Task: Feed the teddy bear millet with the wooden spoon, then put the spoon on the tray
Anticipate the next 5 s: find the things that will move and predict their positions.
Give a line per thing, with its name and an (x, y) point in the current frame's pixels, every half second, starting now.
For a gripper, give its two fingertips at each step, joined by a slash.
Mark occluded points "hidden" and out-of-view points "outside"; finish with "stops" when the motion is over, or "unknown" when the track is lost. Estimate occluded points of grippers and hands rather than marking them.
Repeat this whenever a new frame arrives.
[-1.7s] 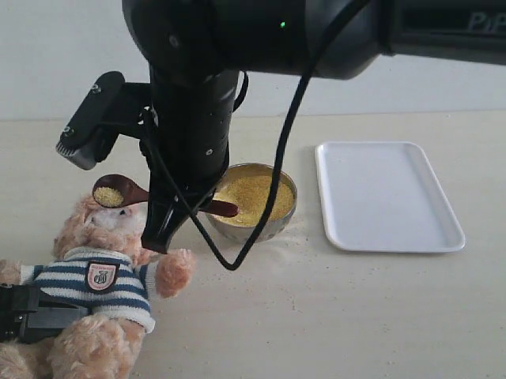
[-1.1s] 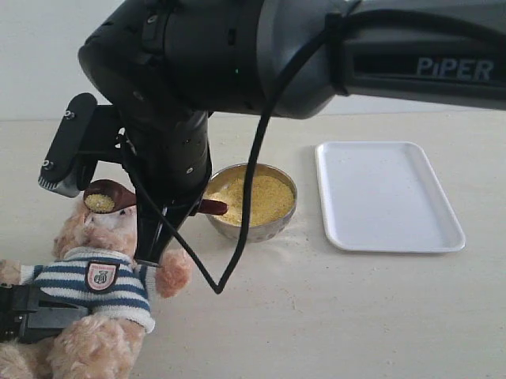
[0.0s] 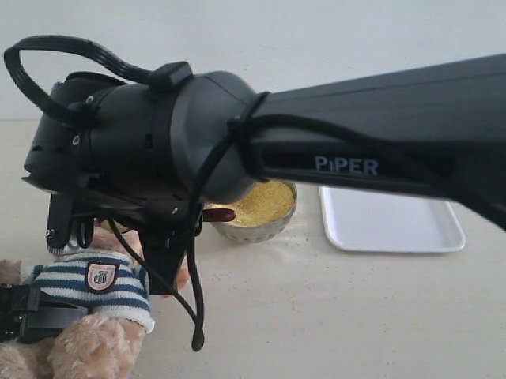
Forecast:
dark wooden spoon: (161, 217) hidden hidden hidden (281, 157) (300, 158) hidden hidden hidden hidden (274, 205)
robot's right gripper: (193, 224)/(193, 210) (186, 214)/(186, 200) (185, 205)/(184, 190) (227, 187)/(231, 173) (324, 188)/(327, 175) (326, 158)/(327, 146) (319, 171)/(316, 159) (307, 181)/(304, 170) (298, 203)/(296, 192) (289, 213)/(289, 201) (294, 217)/(296, 206)

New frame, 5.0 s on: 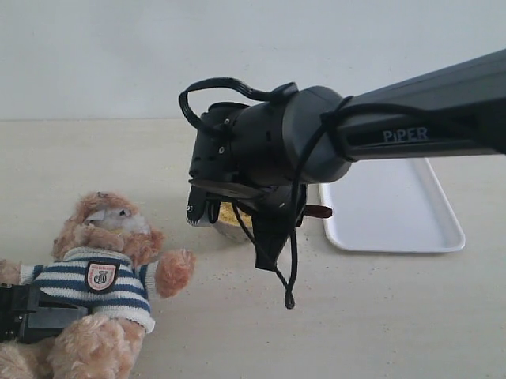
dark wooden spoon: (274, 205) (271, 208) (268, 209) (276, 206) (285, 205) (285, 204) (281, 202) (276, 199) (278, 196) (251, 181) (196, 188)
robot's right gripper: (294, 217)/(296, 206) (286, 224)/(288, 213) (282, 221)/(287, 211) (290, 224)/(296, 214) (299, 227)/(306, 218) (294, 214)/(302, 206) (279, 206)/(288, 201) (290, 212)/(298, 206) (293, 210)/(301, 204) (265, 195)/(274, 190) (200, 223)/(209, 214)

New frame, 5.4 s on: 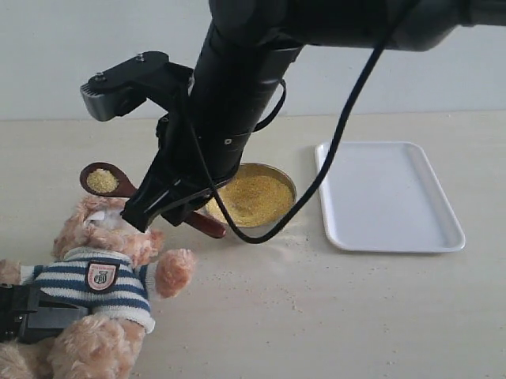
dark wooden spoon: (148, 198) (150, 220) (157, 227) (166, 217) hidden hidden hidden (265, 178) (390, 128) (386, 169) (389, 172)
robot's right gripper: (169, 220)/(178, 211) (176, 232)/(183, 220) (183, 240)/(186, 227) (200, 224)/(200, 210) (190, 217)/(189, 202) (194, 206)/(192, 192) (184, 215)/(184, 200) (298, 187)/(306, 175) (398, 155)/(411, 151) (384, 187)/(396, 185) (393, 193)/(404, 193)

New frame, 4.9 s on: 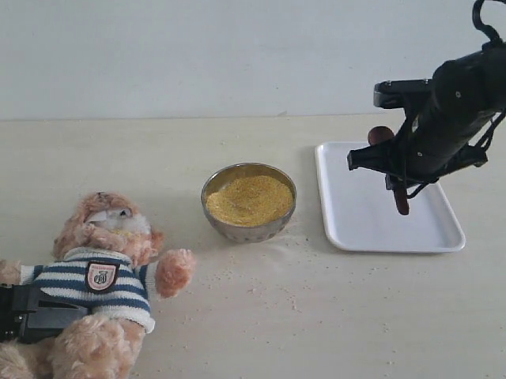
dark wooden spoon: (390, 167) (388, 191) stops
robot's right gripper: (390, 187)/(401, 186) (387, 209)/(398, 209) (377, 206)/(399, 206) (390, 174)/(413, 174) (470, 175)/(472, 175) outside outside outside outside outside outside

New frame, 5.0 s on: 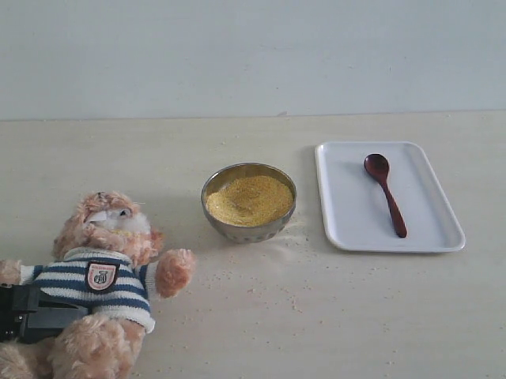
teddy bear in striped sweater: (92, 292) (87, 277) (84, 257) (88, 249) (94, 248) stops
robot's left gripper: (83, 321)/(98, 315) (83, 315)/(97, 308) (80, 256)/(94, 247) (78, 270)/(104, 255) (28, 226)/(44, 203) outside/(1, 172) outside outside (24, 116)/(26, 117) outside outside

